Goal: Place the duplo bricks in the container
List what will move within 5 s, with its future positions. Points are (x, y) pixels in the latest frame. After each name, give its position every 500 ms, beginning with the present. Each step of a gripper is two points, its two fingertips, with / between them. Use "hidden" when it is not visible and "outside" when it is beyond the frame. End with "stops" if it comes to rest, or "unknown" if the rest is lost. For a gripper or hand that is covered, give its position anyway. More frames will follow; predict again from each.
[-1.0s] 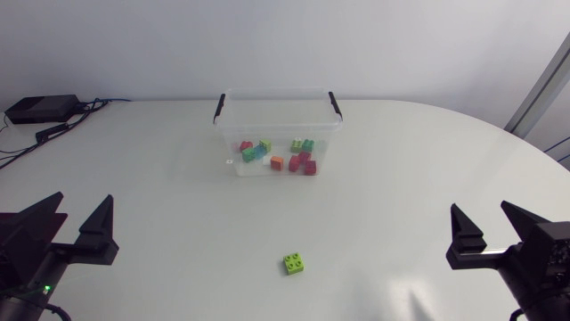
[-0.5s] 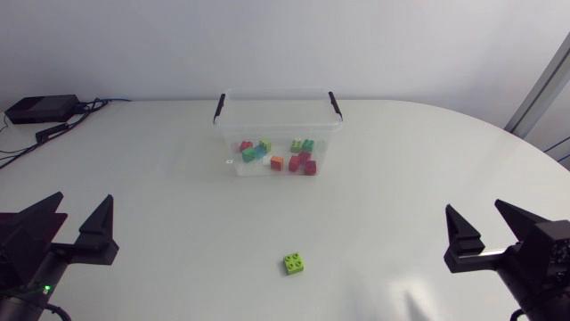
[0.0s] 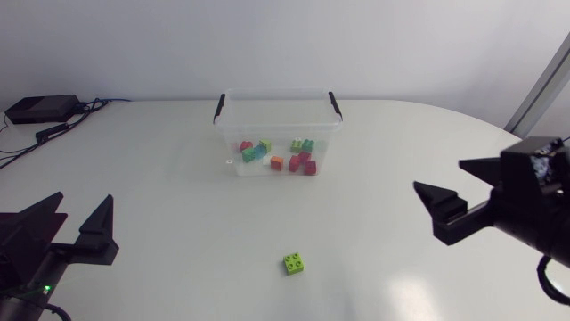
lime green duplo brick: (293, 263) (293, 263) (293, 263) (293, 263) (294, 263) (297, 241) (305, 159) hidden hidden (310, 154) (311, 156)
robot's right gripper: (407, 192)/(453, 169) (343, 260)/(350, 209) (317, 295)/(306, 249) (299, 293)/(289, 251) (297, 284)/(291, 259) (300, 271)/(297, 257) (310, 145)/(317, 132) (315, 107)/(326, 98) (303, 87)/(314, 80) (300, 91)/(332, 73) (418, 24)/(476, 5)

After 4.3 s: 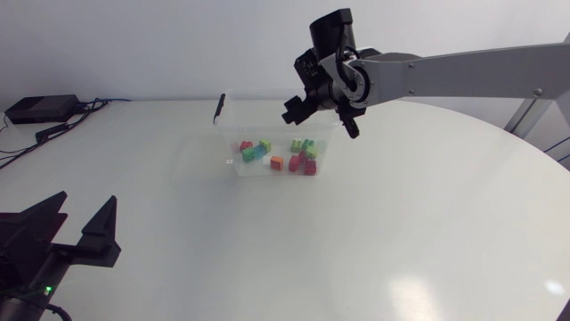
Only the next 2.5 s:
robot's right gripper: (296, 111)/(320, 95) (355, 48)/(401, 27) (498, 34)/(568, 19) outside outside outside

